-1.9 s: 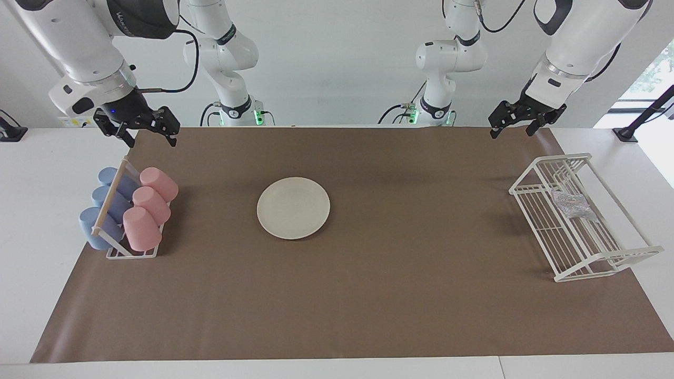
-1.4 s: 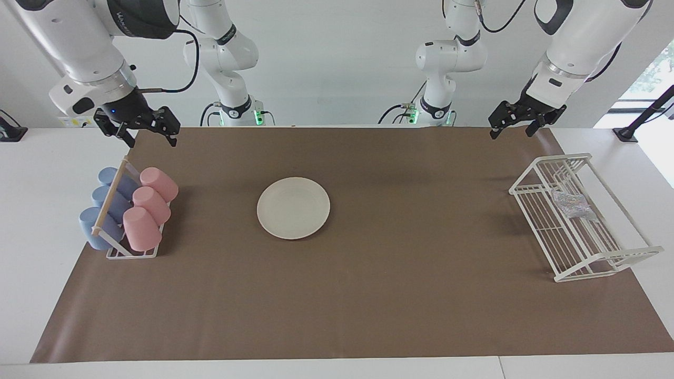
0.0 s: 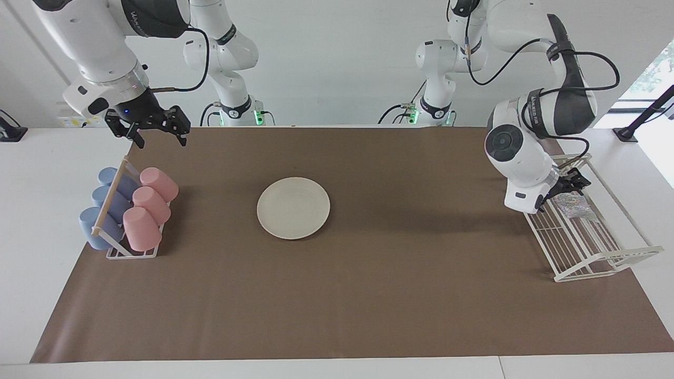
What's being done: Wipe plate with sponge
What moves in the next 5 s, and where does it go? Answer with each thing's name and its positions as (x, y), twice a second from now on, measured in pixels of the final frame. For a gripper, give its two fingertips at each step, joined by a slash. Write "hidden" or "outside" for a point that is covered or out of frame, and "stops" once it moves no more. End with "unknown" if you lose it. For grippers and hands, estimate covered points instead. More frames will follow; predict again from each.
silvery mesh sponge: (574, 205) (576, 208) (578, 210) (575, 206) (552, 198) (487, 174) (435, 158) (396, 149) (368, 147) (359, 147) (360, 147)
robot's left gripper: (543, 207)/(579, 191) (549, 217)/(582, 199) (566, 212)/(574, 207) (576, 207)/(578, 206) (532, 188)/(533, 187) (475, 169)/(476, 168) (428, 155)/(429, 156) (397, 144)/(397, 145) (365, 146)/(366, 146) stops
robot's right gripper: (143, 146)/(182, 144) (149, 146)/(188, 143) (149, 146)/(188, 143) (149, 145)/(188, 144) (158, 140)/(194, 147) (195, 131)/(221, 148) (263, 115)/(276, 139) (309, 119)/(324, 140) (338, 122)/(352, 142) (337, 131)/(348, 153) (346, 137)/(353, 159)

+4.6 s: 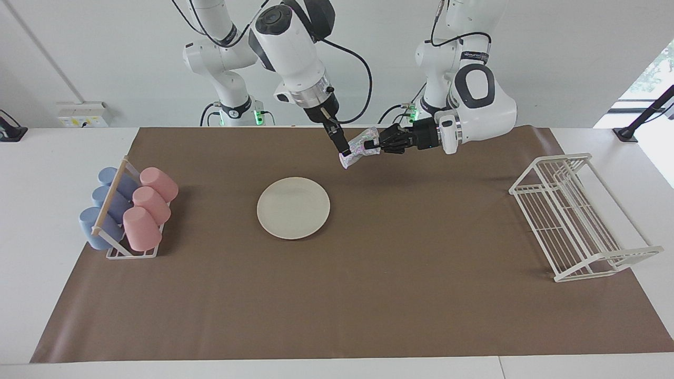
silvery mesh sponge: (359, 147) (360, 147) (360, 147) (360, 146) (361, 145) (356, 152) (336, 172) (322, 189) (307, 200) (294, 208) (294, 207)
robot's left gripper: (366, 146)/(367, 147) (367, 146)/(367, 146) (367, 145)/(368, 146) (367, 145)/(368, 146) (366, 143)/(366, 144) (367, 138)/(370, 148) (370, 135)/(375, 150) (383, 151)/(395, 163) (410, 160)/(427, 169) (429, 164)/(453, 171) (440, 163)/(464, 169)
robot's right gripper: (336, 133)/(347, 155) (347, 136)/(355, 158) (350, 131)/(357, 154) (354, 135)/(360, 154) (358, 146)/(359, 150) (357, 148)/(358, 151) (328, 179)/(329, 181) (313, 191)/(314, 194) (307, 202)/(308, 204) (287, 210)/(288, 213) (281, 212)/(283, 214)

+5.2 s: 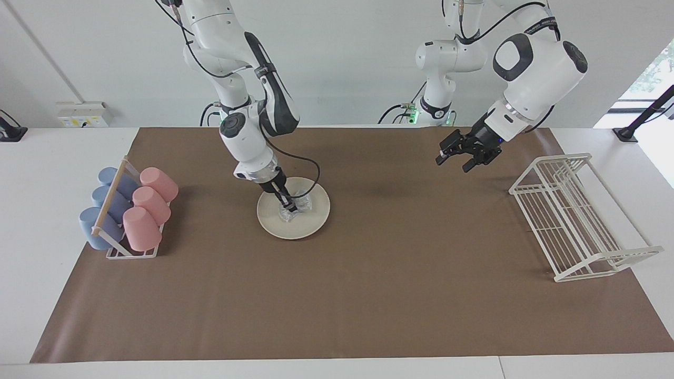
silvery mesh sponge: (296, 205) (310, 200) (282, 213) (301, 205) (316, 183) (318, 156) (322, 125) (338, 124) stops
robot's left gripper: (439, 162)/(464, 169) (438, 162)/(462, 169) (437, 162)/(462, 169) (436, 162)/(461, 169) (432, 161)/(457, 168) (406, 153)/(428, 162) (376, 138)/(389, 151) (360, 127)/(372, 142) (358, 116)/(369, 132) (353, 119)/(360, 128) (354, 123)/(354, 123)
robot's right gripper: (292, 208)/(293, 210) (308, 202)/(309, 204) (277, 215)/(278, 217) (309, 203)/(310, 205) (314, 197)/(316, 200) (314, 151)/(315, 154) (327, 126)/(328, 129) (336, 125)/(337, 128) stops

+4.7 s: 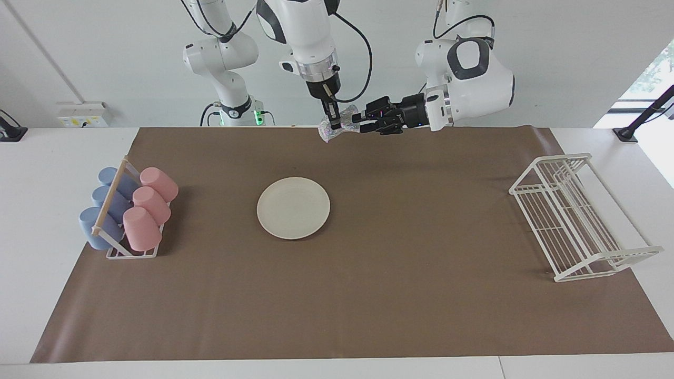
silvery mesh sponge: (340, 123) (341, 124) (341, 124) (344, 128) (353, 138) (376, 146) (407, 146) (441, 142) (484, 145) (530, 161) (571, 185)
robot's left gripper: (352, 121)/(355, 125) (354, 123)/(354, 123) (353, 123)/(354, 123) (356, 124)/(356, 125) (369, 140)/(369, 140) (379, 145)/(380, 145) (406, 136)/(407, 136) (435, 138)/(436, 138) (471, 144)/(472, 144) (519, 166)/(520, 165) (569, 196)/(570, 195)
robot's right gripper: (336, 125)/(337, 128) (336, 125)/(336, 128) (323, 124)/(331, 132) (283, 129)/(306, 144) (226, 148)/(255, 154) (214, 154)/(246, 155) (177, 158)/(213, 156) (151, 159)/(187, 159) (139, 158)/(176, 159) stops

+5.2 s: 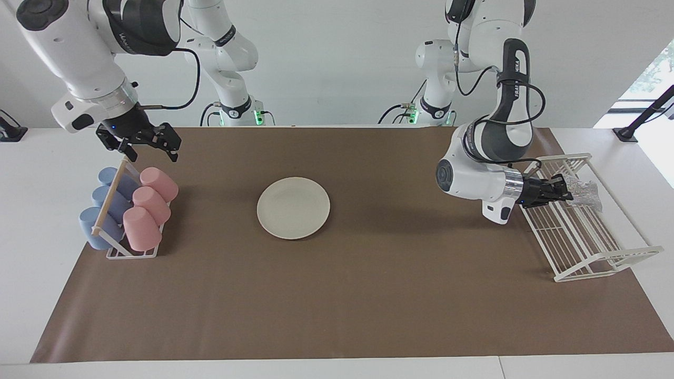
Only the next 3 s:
silvery mesh sponge: (580, 193) (579, 201) (578, 208) stops
robot's left gripper: (574, 203)/(575, 203) (570, 210)/(571, 210) (564, 214)/(571, 210) (548, 220)/(579, 202) (534, 201)/(569, 183) (516, 158)/(549, 145) (494, 143)/(526, 138)

